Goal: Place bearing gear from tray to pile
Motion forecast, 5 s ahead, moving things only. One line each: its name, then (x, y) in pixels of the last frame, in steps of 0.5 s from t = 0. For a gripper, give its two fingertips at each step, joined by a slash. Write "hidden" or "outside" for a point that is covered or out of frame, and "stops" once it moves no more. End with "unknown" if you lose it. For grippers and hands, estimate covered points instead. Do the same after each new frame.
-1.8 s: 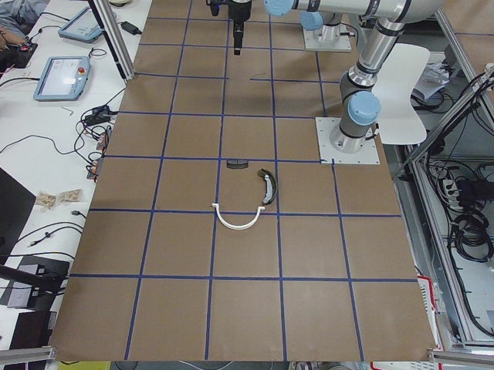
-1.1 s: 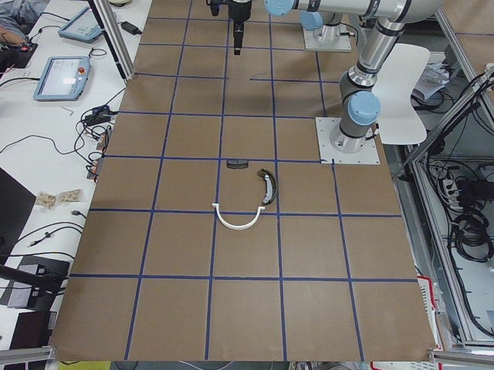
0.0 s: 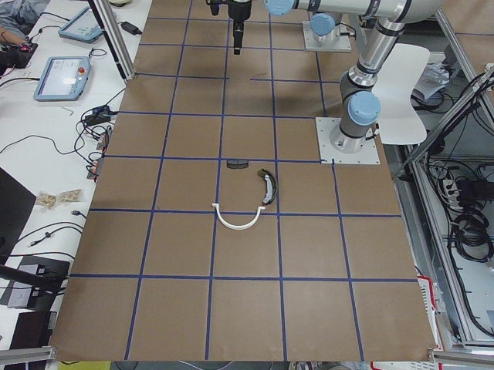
small black bearing gear: hidden hidden (232, 59) (239, 70) (246, 84) (247, 86) (247, 86) (247, 86) (247, 86) hidden hidden
robot's left gripper: (237, 55)/(237, 40) (237, 55)/(237, 40) (237, 55)/(237, 40) (237, 55)/(237, 40) (237, 55)/(237, 40) (237, 55)/(237, 40) (236, 58)/(236, 43) (235, 64)/(235, 50) (241, 78)/(240, 65) (247, 91)/(247, 78) (248, 93)/(248, 82)
robot's right gripper: outside (226, 19)/(225, 17) (230, 48)/(229, 46) (241, 76)/(241, 74) (249, 87)/(248, 83) (237, 79)/(237, 70) (224, 46)/(225, 37) (227, 12)/(229, 3) outside outside outside

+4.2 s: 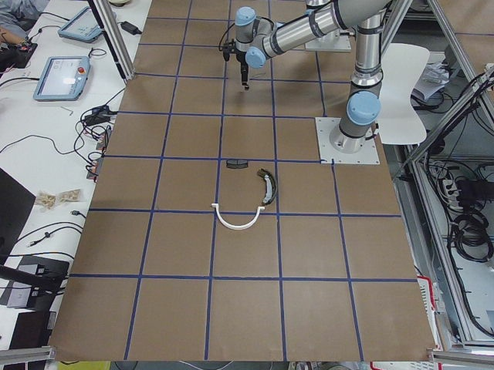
small black bearing gear: (247, 86) hidden hidden hidden (241, 85) (237, 109) (232, 137) (234, 154) (237, 172) (239, 185) (239, 185)
robot's left gripper: (245, 85)/(244, 72) (249, 93)/(248, 81) (248, 93)/(248, 82) (248, 91)/(248, 87) (242, 88)/(242, 84) (234, 108)/(234, 103) (233, 137)/(233, 132) (237, 166)/(238, 160) (237, 186)/(237, 178) (233, 179)/(233, 161) (223, 124)/(221, 108)
robot's right gripper: outside outside outside outside outside outside outside outside outside (214, 15)/(215, 12) (216, 42)/(218, 39)

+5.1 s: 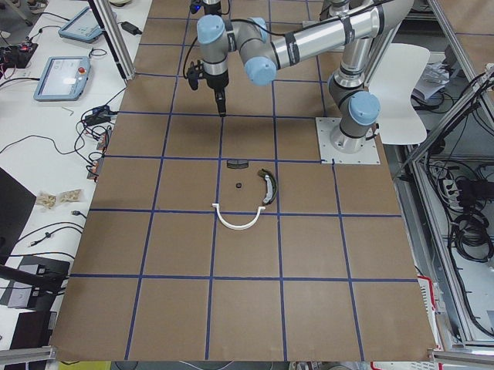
robot's left gripper: (223, 116)/(220, 99) (230, 65)/(227, 50) (234, 60)/(232, 45) (232, 61)/(233, 45) (232, 62)/(233, 46) (233, 62)/(234, 48) (237, 67)/(237, 54) (240, 77)/(240, 66) (241, 85)/(241, 74) (243, 90)/(243, 79) (244, 88)/(244, 82)
robot's right gripper: (217, 45)/(219, 43) (231, 70)/(232, 67) (243, 81)/(244, 78) (243, 84)/(245, 78) (232, 65)/(238, 56) (231, 28)/(236, 20) (236, 9)/outside (239, 0)/outside outside stops

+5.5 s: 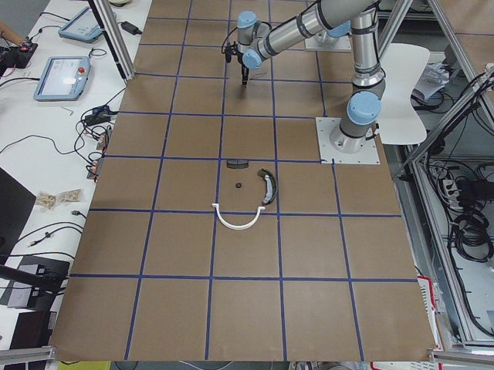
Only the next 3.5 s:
small black bearing gear: (244, 83) (233, 88) (232, 110) (236, 141) (240, 173) (240, 177) stops
robot's left gripper: (245, 85)/(245, 82) (234, 85)/(234, 82) (225, 109)/(224, 105) (231, 147)/(232, 142) (239, 177)/(239, 173) (239, 181)/(240, 170) (227, 159)/(228, 141) (223, 92)/(221, 76)

